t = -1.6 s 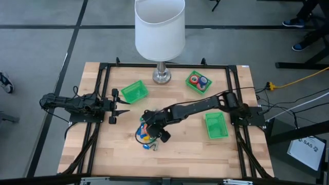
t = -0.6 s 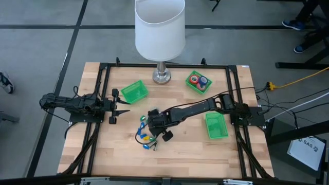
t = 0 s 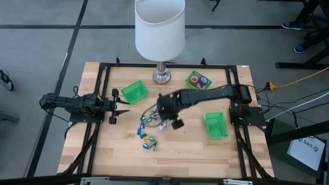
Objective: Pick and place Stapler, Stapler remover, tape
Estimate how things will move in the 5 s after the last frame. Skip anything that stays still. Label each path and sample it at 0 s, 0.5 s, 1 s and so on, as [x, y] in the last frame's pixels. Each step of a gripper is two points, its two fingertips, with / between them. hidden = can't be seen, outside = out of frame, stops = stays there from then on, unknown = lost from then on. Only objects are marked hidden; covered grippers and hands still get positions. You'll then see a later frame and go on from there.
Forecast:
robot's right gripper: [167, 116]/[167, 115] [182, 94]/[182, 93] [197, 87]/[198, 86] [199, 81]/[200, 80] [199, 81]/[201, 78] [197, 85]/[198, 80] [193, 83]/[194, 79] [187, 95]/[188, 91] [199, 115]/[200, 110] [214, 126]/[215, 122] [206, 126]/[207, 125]

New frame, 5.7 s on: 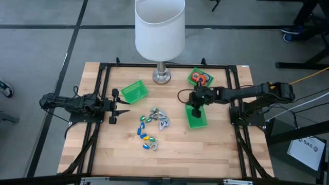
robot's right gripper: [186, 104]/[186, 103] [176, 95]/[176, 92] [168, 106]/[168, 100] [164, 111]/[164, 105] [157, 113]/[156, 107] [158, 113]/[158, 107] [159, 110]/[159, 105] [158, 110]/[159, 105] [158, 110]/[159, 105] [157, 111]/[158, 106] [155, 112]/[156, 106]

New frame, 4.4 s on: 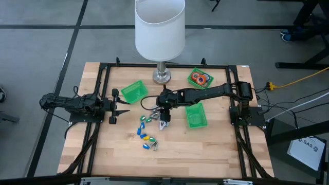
robot's right gripper: [158, 110]/[158, 105] [156, 111]/[157, 105] [156, 118]/[156, 112] [158, 125]/[157, 119] [163, 128]/[163, 122] [163, 129]/[163, 124] [163, 128]/[163, 122] [162, 128]/[162, 122] [164, 128]/[163, 122] stops

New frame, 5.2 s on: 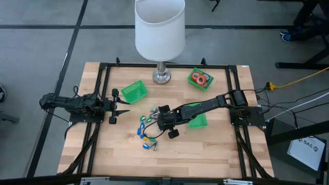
white staple remover: [160, 127] hidden hidden [150, 137] [150, 138] [150, 138] [150, 138] [159, 137] hidden [160, 137] [160, 137]
green mini stapler: [152, 139] [152, 139] hidden hidden hidden hidden hidden hidden hidden hidden [168, 136]
robot's right gripper: [163, 124]/[163, 122] [160, 121]/[160, 121] [157, 128]/[157, 128] [159, 126]/[159, 126] [159, 141]/[158, 137] [159, 143]/[156, 138] [157, 144]/[156, 142] [165, 137]/[165, 137] [172, 133]/[172, 133] [163, 127]/[163, 127] [166, 118]/[166, 118]

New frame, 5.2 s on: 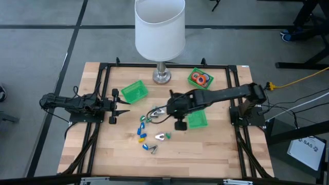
robot's right gripper: [173, 115]/[173, 115] [196, 111]/[196, 111] [194, 113]/[194, 112] [193, 112]/[195, 107] [176, 115]/[177, 109] [161, 116]/[161, 110] [159, 116]/[159, 112] [159, 112]/[159, 111] [162, 110]/[162, 110] [173, 105]/[173, 105] [189, 109]/[189, 109]

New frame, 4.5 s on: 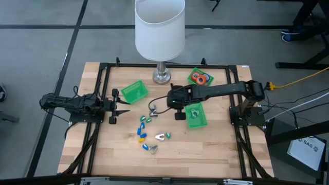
silver staple remover: [154, 114] [154, 114] [154, 114] [154, 114] [154, 114] [154, 114] [154, 114] [153, 113] [153, 113] [164, 109] [184, 110]
robot's right gripper: [173, 105]/[173, 105] [189, 109]/[189, 109] [195, 111]/[195, 110] [191, 111]/[193, 107] [178, 110]/[179, 104] [164, 107]/[164, 102] [156, 114]/[155, 109] [154, 119]/[154, 113] [155, 114]/[155, 113] [166, 111]/[166, 111] [186, 111]/[186, 111]

